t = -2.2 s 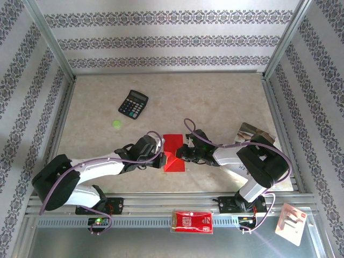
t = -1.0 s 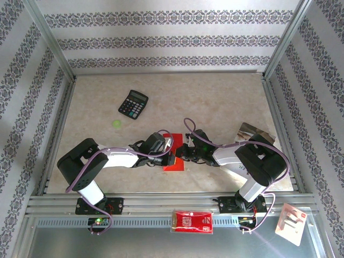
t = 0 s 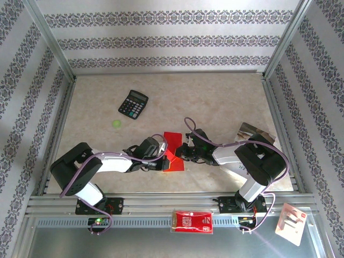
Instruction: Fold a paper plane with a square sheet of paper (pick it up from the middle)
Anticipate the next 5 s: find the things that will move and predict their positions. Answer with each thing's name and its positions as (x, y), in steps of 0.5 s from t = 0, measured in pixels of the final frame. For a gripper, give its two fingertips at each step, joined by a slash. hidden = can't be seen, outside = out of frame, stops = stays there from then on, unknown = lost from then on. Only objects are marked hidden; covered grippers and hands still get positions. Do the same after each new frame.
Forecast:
robot's left gripper: (169, 166)/(169, 166) (169, 162)/(169, 162) (171, 160)/(171, 160) (171, 159)/(171, 159) (172, 158)/(172, 158) (174, 160)/(174, 160) (171, 165)/(171, 165) (167, 169)/(167, 169) (168, 166)/(168, 166) stops

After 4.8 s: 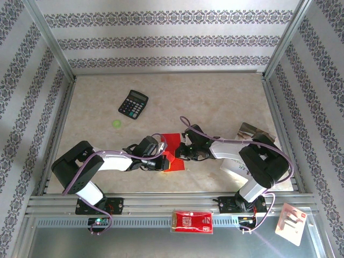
robot's left gripper: (169, 167)/(169, 167) (169, 167)/(169, 167) (169, 167)/(169, 167) (169, 168)/(169, 168) (169, 167)/(169, 167) (170, 158)/(173, 158) (168, 156)/(168, 156) stops
robot's right gripper: (175, 157)/(176, 157) (171, 162)/(172, 162) (171, 162)/(171, 162) (174, 159)/(174, 159) (182, 149)/(183, 149) (182, 149)/(185, 150) (180, 164)/(187, 166) (178, 167)/(185, 168) (178, 166)/(184, 168) (178, 166)/(183, 167) (173, 160)/(178, 162)

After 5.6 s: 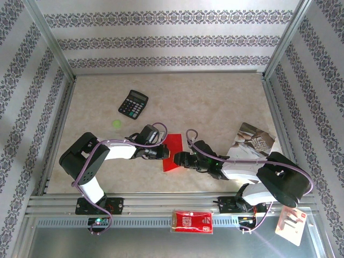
red folded paper: (173, 152) (173, 152) (173, 152) (173, 152) (194, 134) (175, 154) (169, 157) stops
robot's left gripper: (169, 156)/(169, 156) (169, 156)/(169, 156) (169, 156)/(169, 156) (169, 156)/(169, 156) (160, 138)/(166, 136) (143, 140)/(150, 136) (153, 145)/(157, 143) (165, 145)/(168, 143) (164, 147)/(168, 146) stops
robot's right gripper: (174, 158)/(180, 160) (175, 163)/(180, 164) (177, 164)/(181, 165) (181, 164)/(181, 164) (196, 145)/(196, 145) (176, 165)/(177, 165) (167, 170)/(167, 170) (166, 170)/(166, 170) (164, 167)/(166, 166) (166, 167)/(167, 166) (168, 163)/(169, 163)

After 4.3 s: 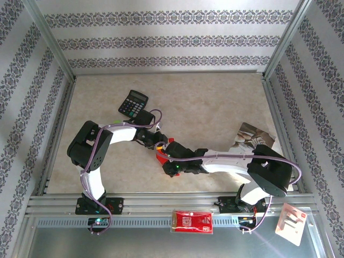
robot's right gripper: (165, 168)/(168, 167) (167, 164)/(168, 163) (170, 162)/(170, 162) (171, 160)/(171, 160) stops

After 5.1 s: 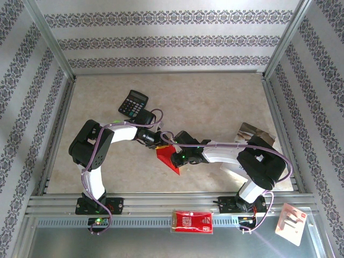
red folded paper: (167, 154) (167, 152) (166, 150) (166, 147) stops
robot's left gripper: (165, 147)/(169, 146) (167, 138)/(172, 136) (158, 150)/(159, 149) (170, 161)/(170, 161) (172, 162)/(172, 162) (173, 163)/(173, 163) (174, 163)/(174, 163) (174, 164)/(174, 164) (166, 154)/(166, 154) (165, 156)/(165, 156) (165, 148)/(165, 148)
robot's right gripper: (173, 161)/(173, 161) (172, 161)/(172, 161) (170, 154)/(170, 154) stops

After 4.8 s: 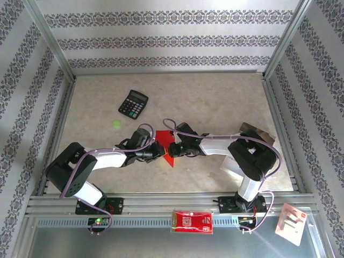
robot's right gripper: (170, 153)/(170, 153) (170, 153)/(170, 153) (170, 153)/(170, 153) (170, 153)/(170, 153) (170, 153)/(170, 153) (170, 153)/(170, 153) (171, 153)/(173, 153) (167, 160)/(169, 160) (167, 162)/(168, 162) (169, 164)/(169, 164) (174, 168)/(174, 168)

